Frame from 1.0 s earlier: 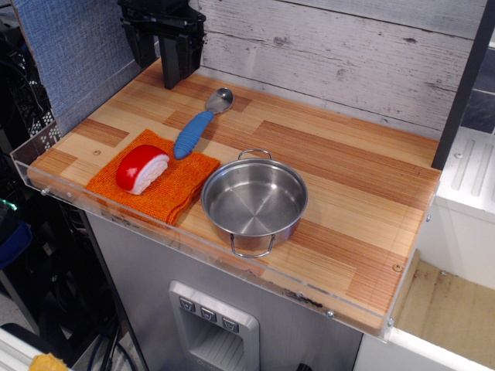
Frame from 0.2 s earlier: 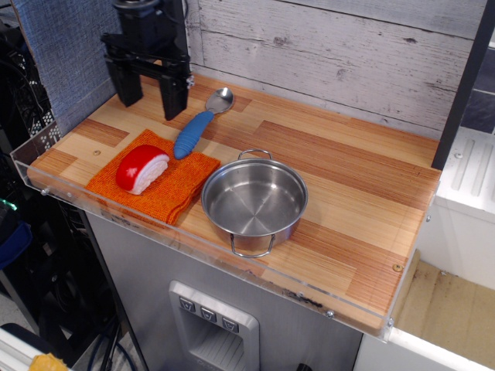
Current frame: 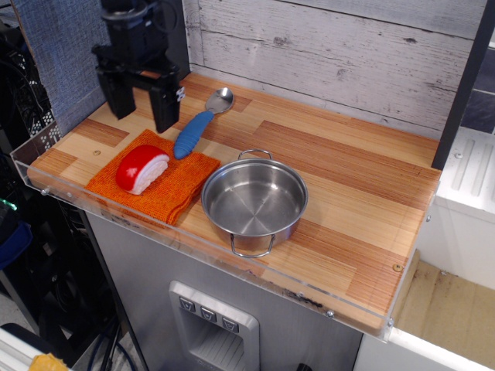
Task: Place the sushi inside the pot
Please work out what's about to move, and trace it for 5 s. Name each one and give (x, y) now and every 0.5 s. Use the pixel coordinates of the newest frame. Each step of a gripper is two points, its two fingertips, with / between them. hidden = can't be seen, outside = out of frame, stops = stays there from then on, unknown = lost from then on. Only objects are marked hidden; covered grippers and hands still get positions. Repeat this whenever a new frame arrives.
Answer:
red and white sushi: (142, 169) (142, 169) (144, 169) (140, 167) (139, 163) (171, 153) (221, 140) (267, 147) (224, 167) (228, 178) (237, 194)
black robot gripper: (124, 115)/(166, 129) (119, 127)/(161, 143) (142, 150)/(181, 172) (136, 156)/(169, 175) (136, 152)/(161, 167) (168, 142)/(195, 157) (220, 130)/(247, 145) (264, 137)/(294, 154) (222, 156)/(251, 173) (227, 166)/(254, 185) (234, 182)/(261, 202)

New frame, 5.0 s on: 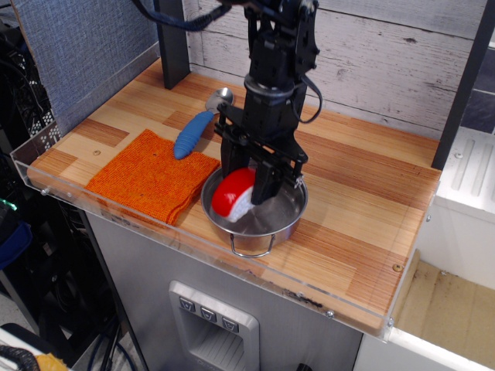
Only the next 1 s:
red and white sushi: (237, 194) (244, 206) (245, 208)
black robot gripper: (234, 182)/(261, 202) (232, 189)/(270, 214) (201, 131)/(247, 157)

